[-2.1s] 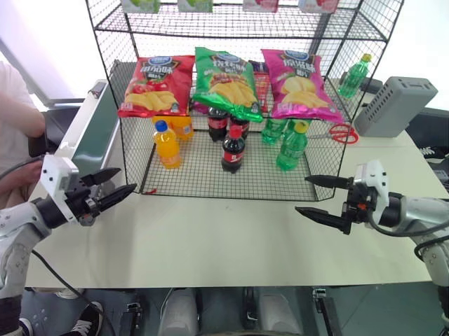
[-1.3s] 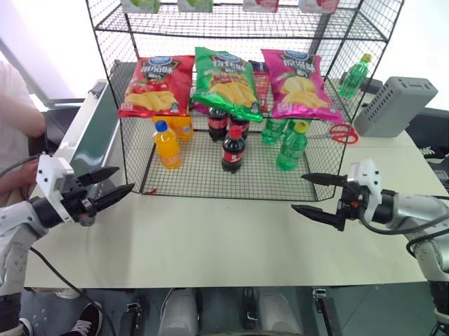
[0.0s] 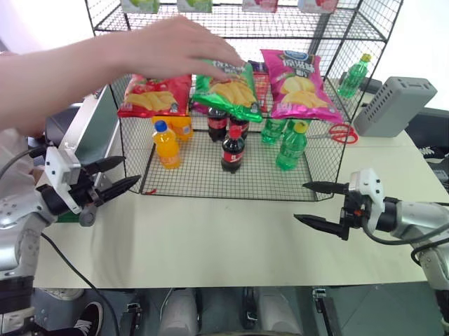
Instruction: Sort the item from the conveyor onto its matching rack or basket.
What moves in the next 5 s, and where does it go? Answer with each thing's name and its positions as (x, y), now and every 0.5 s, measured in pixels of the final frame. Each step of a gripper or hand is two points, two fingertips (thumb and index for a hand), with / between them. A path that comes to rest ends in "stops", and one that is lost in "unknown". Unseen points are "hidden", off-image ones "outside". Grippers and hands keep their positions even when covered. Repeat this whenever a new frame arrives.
pink chip bag: (300, 87) (298, 94) (203, 82) (20, 44) (44, 57) (109, 39) (107, 61) (106, 83) (100, 105) (89, 128) (75, 156)
left gripper: (126, 158)/(142, 176) (128, 161)/(143, 180) (130, 166)/(144, 184) (129, 167)/(144, 186) (127, 170)/(142, 188) (124, 169)/(140, 188) (121, 173)/(137, 192) (118, 176)/(134, 195) (96, 181)/(114, 202) (44, 196)/(64, 220) (37, 199)/(55, 221)
right gripper: (302, 185)/(293, 216) (301, 185)/(292, 215) (298, 185)/(290, 215) (294, 183)/(286, 214) (291, 181)/(284, 212) (290, 181)/(283, 212) (283, 178)/(276, 209) (276, 176)/(269, 206) (256, 178)/(250, 208) (229, 183)/(226, 215) (227, 184)/(224, 217)
hand on the right: (228, 76)/(244, 64) (281, 68)/(295, 59) (193, 61)/(208, 55) (8, 43)/(21, 30) (26, 34)/(35, 23) (98, 43)/(93, 29) (73, 78)/(72, 70) (47, 112)/(51, 110) (38, 133)/(47, 137) (42, 136)/(51, 140) (41, 137)/(50, 141)
hand on the left: outside (17, 75)/(24, 61) (32, 75)/(42, 69) (55, 71)/(71, 84) (35, 59)/(49, 70) (0, 43)/(2, 32) outside outside outside outside outside

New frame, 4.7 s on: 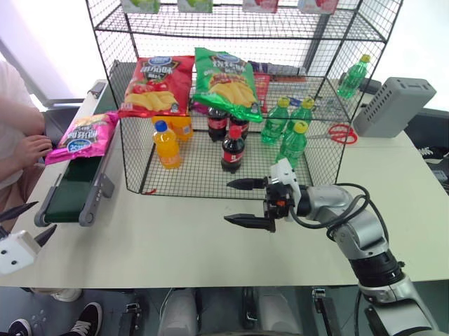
pink chip bag: (83, 138) (69, 168) (61, 187) (38, 161) (80, 179) (172, 210) (199, 192) (208, 191) (216, 185) (275, 144) (327, 94)
left gripper: (39, 202)/(58, 224) (36, 197)/(54, 219) (48, 199)/(57, 212) (28, 183)/(32, 188) (64, 190)/(69, 197) (149, 204)/(155, 210) (174, 187)/(180, 191) (184, 184)/(189, 188) (173, 179)/(178, 182) (172, 175)/(174, 187) (181, 164)/(185, 181)
right gripper: (226, 184)/(223, 217) (228, 184)/(225, 217) (230, 183)/(226, 215) (232, 181)/(227, 213) (239, 189)/(243, 218) (246, 209)/(257, 232) (251, 209)/(256, 235) (247, 207)/(248, 225) (243, 206)/(242, 214) (291, 174)/(290, 180) (333, 123)/(331, 131)

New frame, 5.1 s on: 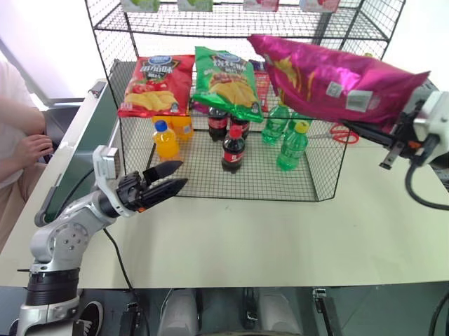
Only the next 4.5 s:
pink chip bag: (337, 84) (310, 99) (311, 78) (303, 77) (297, 83) (296, 80) (293, 73) (290, 73) (294, 84) (296, 87)
left gripper: (184, 162)/(188, 179) (189, 162)/(199, 186) (188, 160)/(201, 186) (187, 164)/(201, 188) (189, 167)/(203, 191) (191, 169)/(205, 194) (193, 170)/(207, 195) (195, 169)/(209, 194) (196, 169)/(210, 194) (197, 165)/(211, 191)
right gripper: (341, 112)/(339, 120) (337, 102)/(335, 110) (336, 87)/(331, 96) (342, 70)/(321, 98) (334, 69)/(314, 106) (320, 80)/(306, 103) (314, 81)/(308, 95) (309, 83)/(306, 98) (319, 87)/(306, 117) (325, 89)/(310, 124)

